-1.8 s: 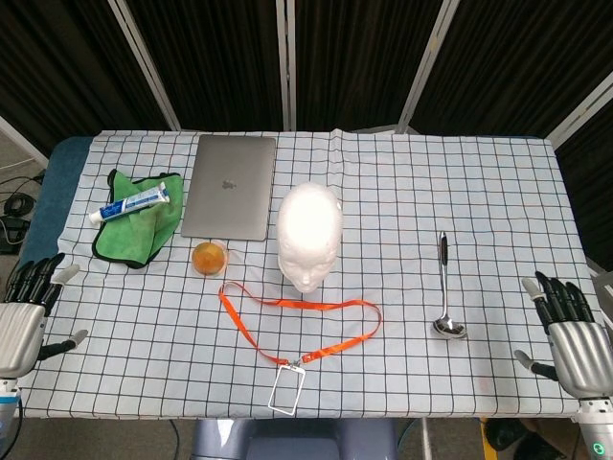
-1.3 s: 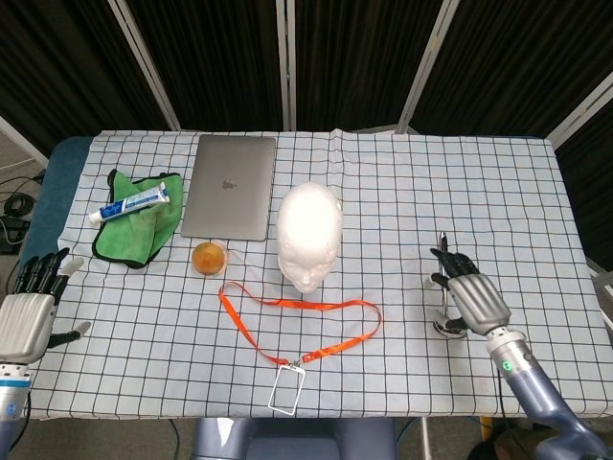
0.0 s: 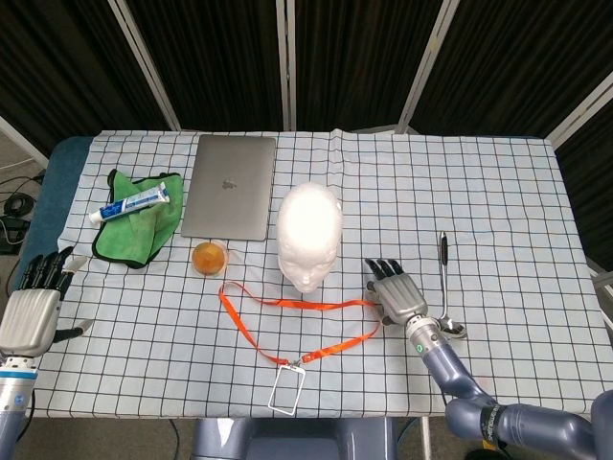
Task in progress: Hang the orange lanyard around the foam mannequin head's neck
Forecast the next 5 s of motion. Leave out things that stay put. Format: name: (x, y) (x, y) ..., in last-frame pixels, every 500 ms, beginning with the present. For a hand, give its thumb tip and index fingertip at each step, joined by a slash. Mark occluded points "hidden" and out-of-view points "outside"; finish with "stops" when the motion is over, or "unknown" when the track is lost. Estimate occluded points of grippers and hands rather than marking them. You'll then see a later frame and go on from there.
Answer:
orange lanyard with badge holder: (296, 338) (297, 339) (299, 339) (301, 340) (303, 340) (303, 340) (303, 339) (303, 339) (302, 339) (297, 337) (296, 322)
left robot hand: (91, 321)/(85, 259) (91, 321)/(85, 259) (93, 321)/(89, 258) (125, 310)/(126, 257) (193, 287)/(203, 258) (233, 291)/(244, 271) (245, 293)/(253, 283) (246, 293)/(252, 287) (240, 290)/(245, 286) (233, 284)/(237, 279) (230, 268)/(233, 262)
right robot hand: (374, 309)/(367, 298) (370, 309)/(365, 302) (369, 311)/(365, 306) (373, 314)/(369, 309) (379, 316)/(376, 311) (379, 311)/(376, 306) (378, 309)/(374, 304) (378, 310)/(374, 305) (377, 313)/(374, 309) (371, 306)/(368, 300) (366, 286)/(363, 280)

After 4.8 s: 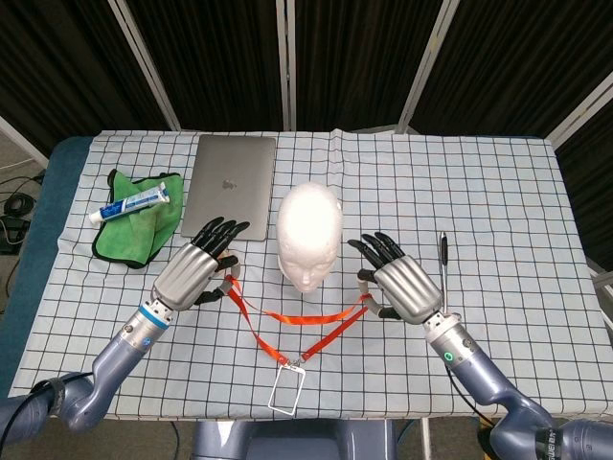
orange lanyard with badge holder: (294, 335) (298, 301) (309, 267) (315, 242) (317, 229) (323, 232) (332, 246) (338, 248) stops
left robot hand: (230, 280)/(234, 275) (230, 249)/(233, 243) (234, 224)/(237, 218) (244, 203)/(247, 197) (245, 193)/(248, 185) (249, 209)/(247, 137) (237, 211)/(241, 141) (204, 224)/(210, 150) (135, 256)/(131, 183) (104, 292)/(94, 221) (107, 294)/(98, 225)
right robot hand: (367, 299)/(364, 293) (364, 266)/(362, 260) (382, 232)/(381, 225) (390, 197)/(391, 192) (392, 178)/(393, 172) (401, 189)/(419, 117) (421, 197)/(437, 127) (444, 213)/(451, 154) (462, 257)/(443, 220) (411, 320)/(378, 292) (354, 319)/(327, 297)

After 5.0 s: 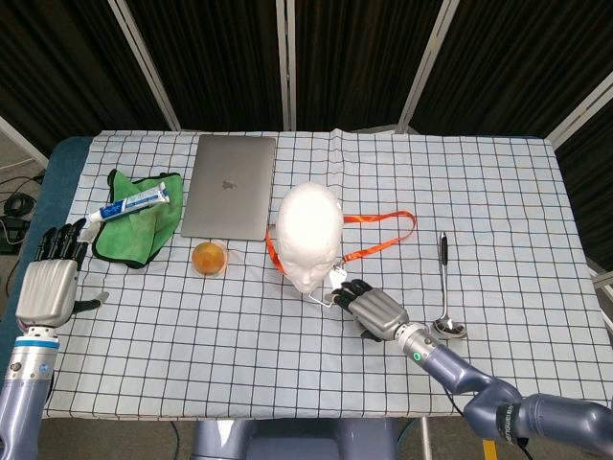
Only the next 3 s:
orange lanyard with badge holder: (338, 248) (338, 248) (336, 254) (334, 264) (335, 276) (338, 285) (338, 287)
right robot hand: (354, 319)/(327, 297) (344, 320)/(318, 298) (347, 335)/(322, 317) (355, 355)/(328, 332) (373, 380)/(342, 365) (390, 393)/(358, 377) (417, 380)/(379, 356)

